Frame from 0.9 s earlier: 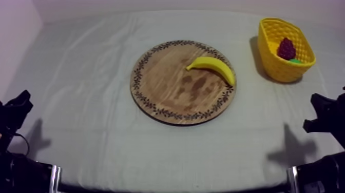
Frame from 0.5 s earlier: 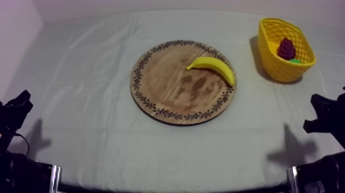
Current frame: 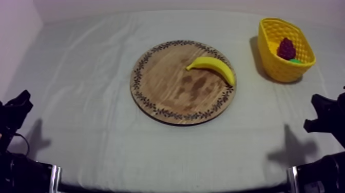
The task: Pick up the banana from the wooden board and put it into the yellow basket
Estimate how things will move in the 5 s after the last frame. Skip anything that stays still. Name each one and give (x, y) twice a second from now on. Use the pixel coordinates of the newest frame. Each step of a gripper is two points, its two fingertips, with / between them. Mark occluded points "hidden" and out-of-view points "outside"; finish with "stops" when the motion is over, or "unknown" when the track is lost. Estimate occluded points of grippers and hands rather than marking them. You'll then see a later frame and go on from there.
robot's right gripper: (319, 103)/(319, 103) (317, 100)/(317, 100) (319, 63)/(319, 63) (292, 35)/(292, 35) (257, 21)/(257, 20) (234, 35)/(234, 35) (229, 55)/(247, 33) (228, 58)/(246, 35) (217, 68)/(234, 46) (212, 77)/(228, 56) (212, 73)/(222, 60)

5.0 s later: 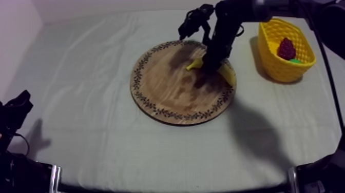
yellow banana: (213, 65) (236, 52) (259, 40) (276, 33) (289, 29) (290, 36) (280, 50) (276, 52) stops
robot's right gripper: (212, 73)/(222, 60) (215, 70)/(222, 61) (244, 52)/(251, 43) (299, 34)/(307, 28) (302, 30)/(311, 25) (292, 39)/(301, 34) (291, 41)/(299, 36) (299, 48)/(304, 46) (314, 73)/(319, 70) (323, 97)/(329, 94) (319, 104)/(322, 103)

